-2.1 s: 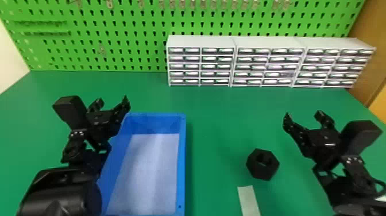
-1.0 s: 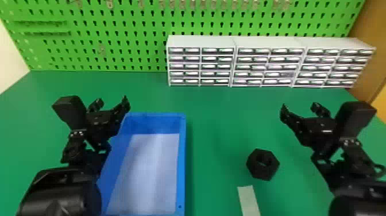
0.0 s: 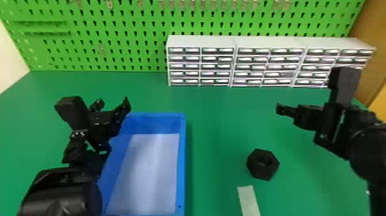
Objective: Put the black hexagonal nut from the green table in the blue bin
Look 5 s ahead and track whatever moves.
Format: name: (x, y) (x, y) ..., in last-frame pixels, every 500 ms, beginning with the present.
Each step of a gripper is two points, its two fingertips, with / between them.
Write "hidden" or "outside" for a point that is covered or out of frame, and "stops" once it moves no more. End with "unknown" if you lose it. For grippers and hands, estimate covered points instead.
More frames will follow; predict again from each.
robot's right gripper: (278, 106)/(302, 109) (283, 118)/(309, 121) (280, 124)/(305, 127) (272, 136)/(295, 139) (266, 146)/(289, 150) (264, 154)/(287, 158) (265, 161)/(287, 165) (268, 167)/(280, 169) (270, 167)/(277, 168) (266, 170)/(272, 171) (264, 165)/(271, 166)

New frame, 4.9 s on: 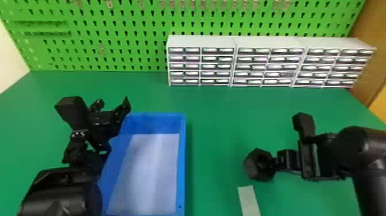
black hexagonal nut: (260, 165) (258, 148) (260, 127) (261, 110) (262, 94) (257, 88) (241, 88) (219, 90) (197, 95) (177, 104) (160, 121)
robot's right gripper: (264, 168)/(270, 169) (262, 153)/(268, 154) (265, 128)/(271, 129) (266, 105)/(272, 105) (268, 89)/(275, 89) (265, 84)/(272, 83) (247, 84)/(254, 83) (224, 85)/(230, 84) (200, 91)/(205, 89) (179, 100)/(185, 98) (163, 117)/(168, 114)

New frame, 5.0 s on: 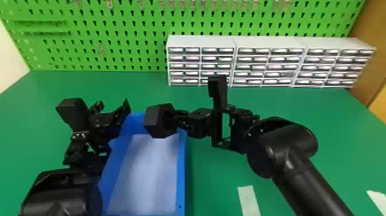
black hexagonal nut: (160, 121) (150, 135) (152, 136) (154, 138) stops
robot's right gripper: (163, 117)/(168, 114) (153, 130)/(158, 127) (147, 136)/(157, 130) (149, 136)/(163, 128) (162, 119)/(176, 111) (188, 96)/(203, 90) (230, 81)/(247, 77) (274, 74)/(294, 72) (298, 81)/(322, 80) (301, 97)/(326, 96) (298, 112)/(322, 111)

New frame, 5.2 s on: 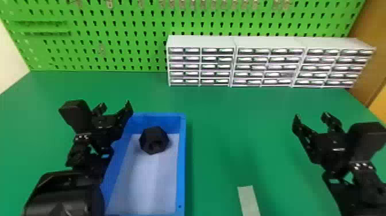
robot's left gripper: (104, 104)/(127, 101) (104, 103)/(127, 101) (104, 103)/(127, 101) (104, 102)/(127, 100) (101, 96)/(125, 96) stops

